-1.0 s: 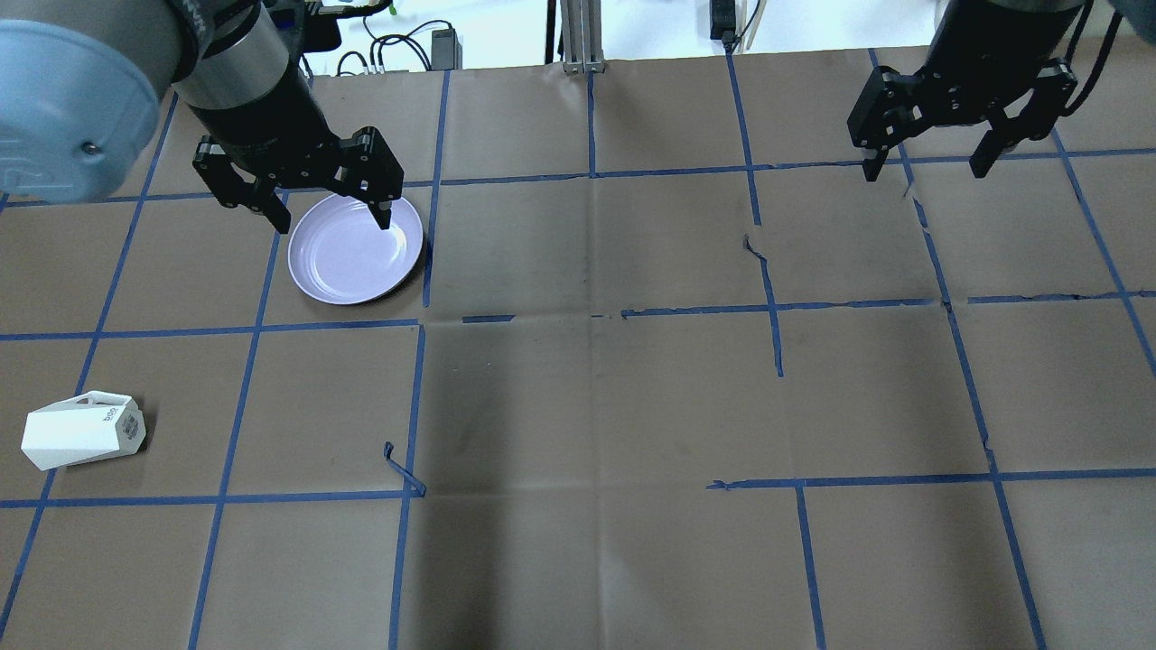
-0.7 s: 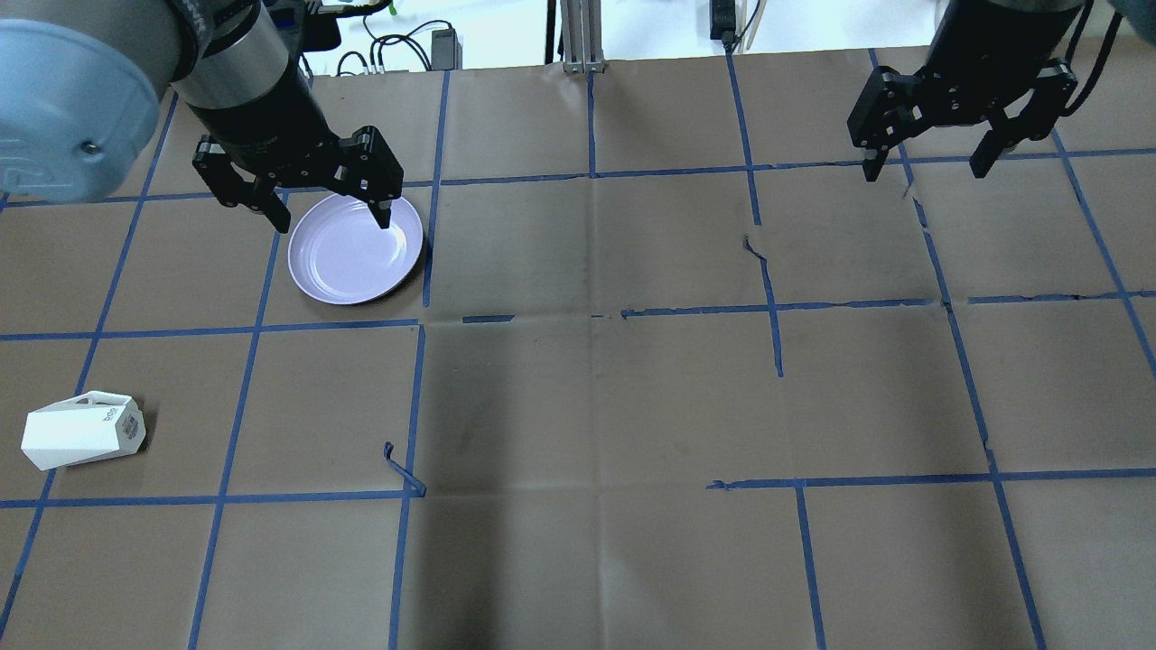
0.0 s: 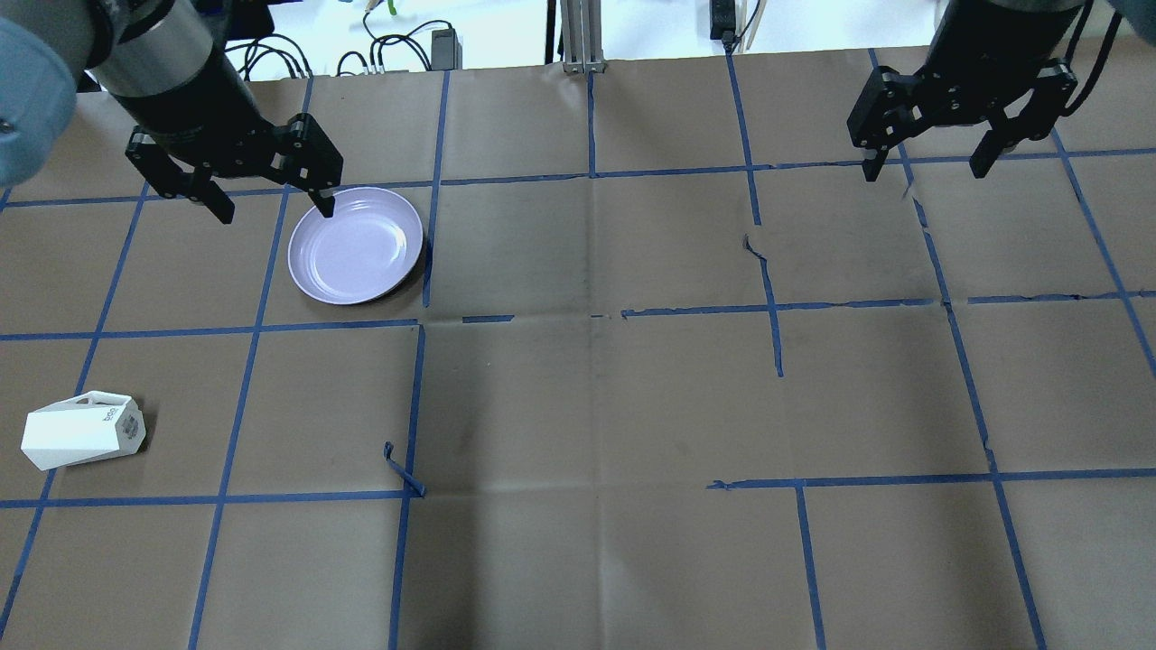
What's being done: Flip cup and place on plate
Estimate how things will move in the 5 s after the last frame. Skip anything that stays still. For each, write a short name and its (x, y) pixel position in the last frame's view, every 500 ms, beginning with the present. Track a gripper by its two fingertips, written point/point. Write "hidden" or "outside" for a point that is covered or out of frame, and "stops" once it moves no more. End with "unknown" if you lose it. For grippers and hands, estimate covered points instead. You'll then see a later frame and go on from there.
white faceted cup: (83, 432) (83, 432) (83, 432) (83, 432) (83, 432) (83, 432) (83, 432) (83, 432) (83, 432) (61, 402) (33, 363)
robot's left gripper: (247, 217)/(337, 211) (85, 222)/(173, 219) outside outside outside outside (51, 422)/(33, 412) (76, 422)/(47, 408) (85, 419)/(66, 410) (70, 409)/(69, 408) outside

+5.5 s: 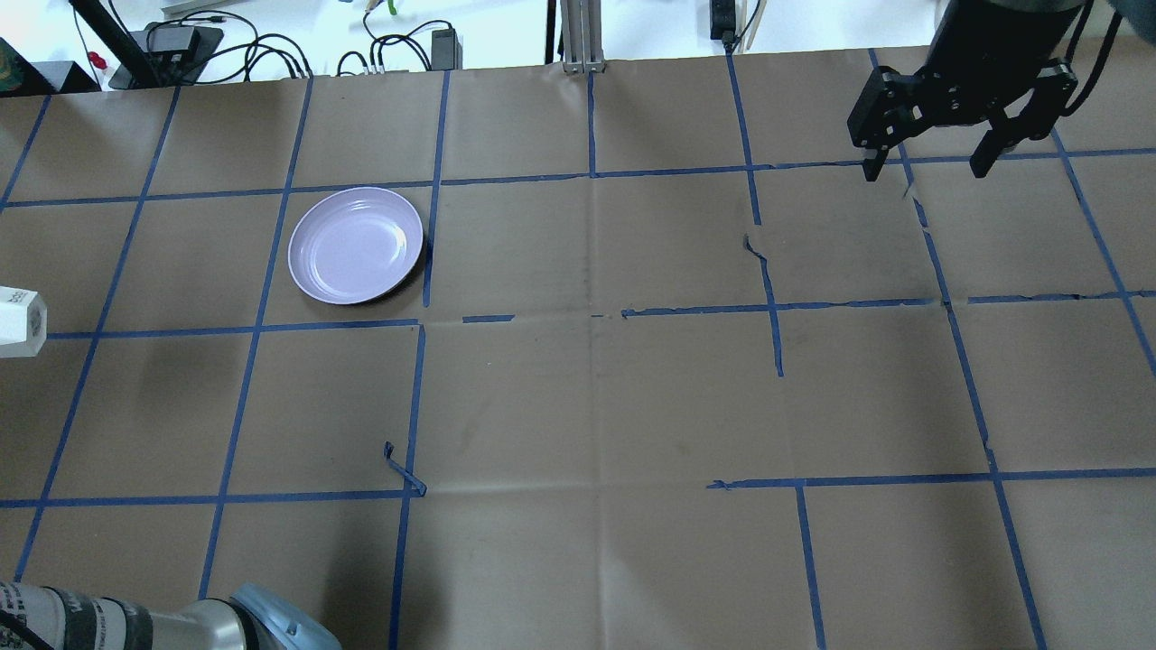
white faceted cup: (4, 323) (67, 222) (232, 157) (278, 174) (317, 197) (349, 215) stops
robot's left gripper: outside (86, 193)/(87, 192) (264, 138)/(267, 137) (342, 150)/(345, 151) (363, 189)/(366, 190) (376, 209)/(380, 209) (333, 188)/(379, 198) (299, 182)/(372, 186) (324, 214)/(410, 214) (313, 240)/(405, 238) (303, 241)/(395, 237)

